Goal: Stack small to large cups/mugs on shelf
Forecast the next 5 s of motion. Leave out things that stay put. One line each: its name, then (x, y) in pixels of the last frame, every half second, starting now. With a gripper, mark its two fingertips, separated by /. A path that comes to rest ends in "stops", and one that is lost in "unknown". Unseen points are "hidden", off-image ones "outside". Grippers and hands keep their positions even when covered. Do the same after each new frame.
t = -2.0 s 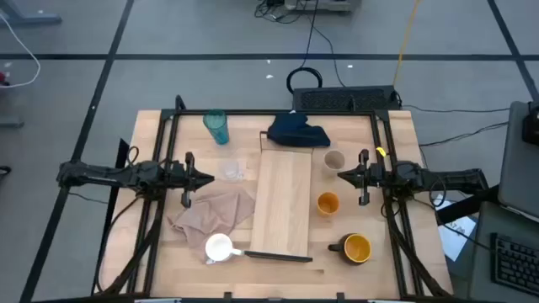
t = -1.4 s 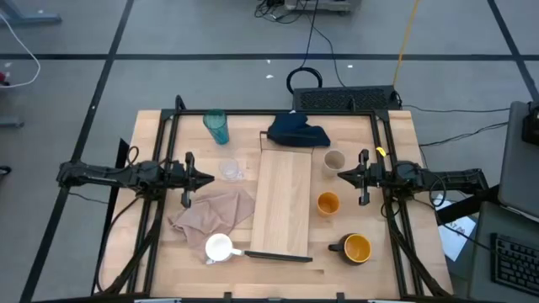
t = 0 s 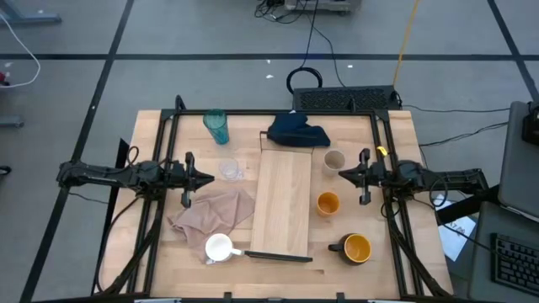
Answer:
robot's left gripper: (215, 179)/(215, 181) (215, 179)/(215, 181) (213, 174)/(213, 176) (207, 154)/(206, 154) (204, 147)/(203, 148) (203, 146)/(203, 146) (204, 150)/(203, 150) (200, 146)/(199, 146) (207, 146)/(208, 147) (212, 150)/(212, 151) (212, 149)/(212, 151)
robot's right gripper: (339, 174)/(339, 174) (344, 164)/(344, 164) (352, 152)/(352, 152) (353, 147)/(353, 147) (355, 145)/(355, 145) (355, 145)/(355, 145) (364, 140)/(364, 140) (358, 134)/(358, 134) (316, 145)/(316, 145) (320, 156)/(320, 156) (334, 170)/(335, 168)

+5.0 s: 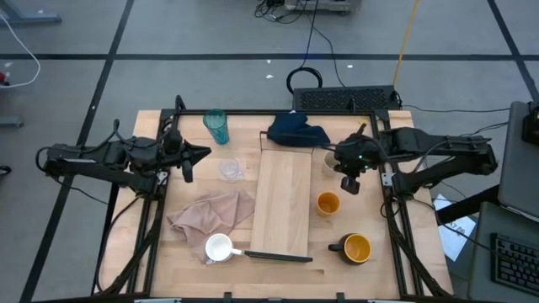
robot's right gripper: (334, 170)/(335, 168) (339, 173)/(341, 166) (340, 176)/(340, 169) (342, 172)/(341, 166) (338, 173)/(336, 167) (342, 176)/(341, 171) (344, 174)/(344, 174) (345, 165)/(345, 165) (332, 171)/(332, 171) (323, 204)/(323, 204) (323, 214)/(323, 214)

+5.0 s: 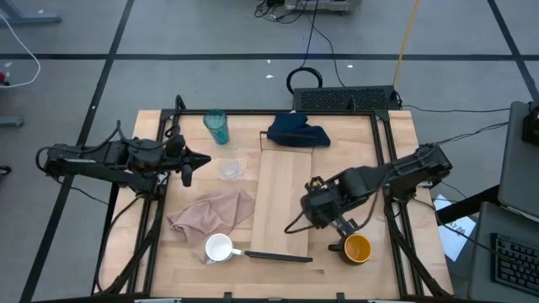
robot's left gripper: (211, 158)/(211, 159) (210, 162)/(211, 163) (209, 171)/(210, 172) (207, 172)/(208, 174) stops
robot's right gripper: (323, 214)/(323, 214) (312, 225)/(312, 225) (303, 236)/(303, 236) (306, 243)/(306, 243) (306, 249)/(306, 249) (305, 249)/(305, 249) (306, 250)/(306, 250) (307, 249)/(307, 249) (307, 244)/(307, 244) (308, 241)/(308, 241) (304, 251)/(304, 250)

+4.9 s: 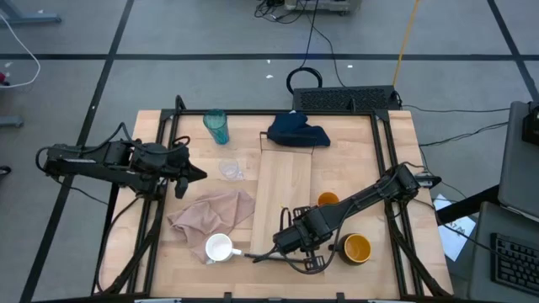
robot's right gripper: (306, 247)/(306, 247) (302, 253)/(302, 252) (301, 256)/(300, 253) (300, 256)/(300, 252) (298, 252)/(297, 249) (299, 254)/(298, 250) (292, 244)/(292, 240) (266, 212)/(267, 208) (237, 171)/(239, 167) (232, 166)/(234, 162) (231, 165)/(232, 161)

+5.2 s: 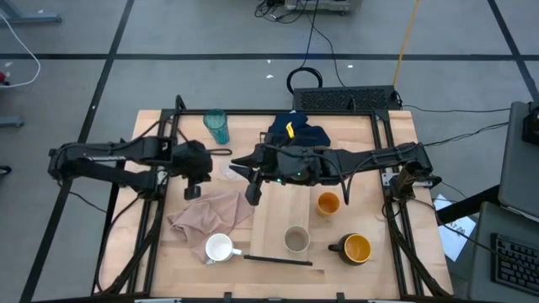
robot's left gripper: (210, 178)/(210, 180) (216, 170)/(215, 172) (218, 169)/(218, 171) (222, 165)/(221, 169) (223, 161)/(221, 171) (227, 167)/(225, 175) (228, 170)/(227, 177) (230, 169)/(229, 176) (230, 170)/(229, 176) (230, 174)/(230, 174) (221, 178)/(221, 178)

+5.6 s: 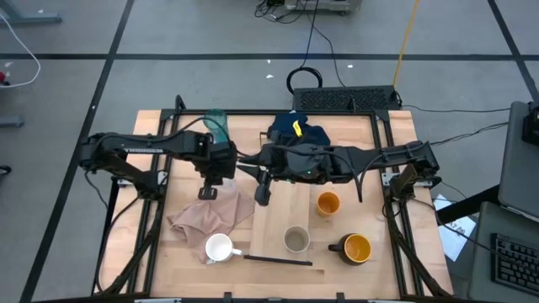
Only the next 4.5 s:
clear plastic cup: (227, 181) (235, 197) (243, 213) (251, 221) (259, 226) (259, 235) (263, 242) stops
robot's left gripper: (222, 184)/(222, 184) (231, 194)/(231, 194) (235, 217)/(235, 217) (246, 221)/(246, 221) (250, 231)/(250, 231) (247, 239)/(247, 239) (250, 242)/(250, 242) (249, 243)/(249, 243) (253, 243)/(253, 243) (254, 242)/(254, 242)
robot's right gripper: (238, 166)/(240, 161) (251, 151)/(252, 146) (278, 132)/(280, 127) (279, 130)/(280, 126) (300, 127)/(301, 122) (304, 123)/(305, 118) (285, 145)/(286, 141) (281, 168)/(282, 164) (283, 173)/(283, 169) (285, 183)/(285, 179)

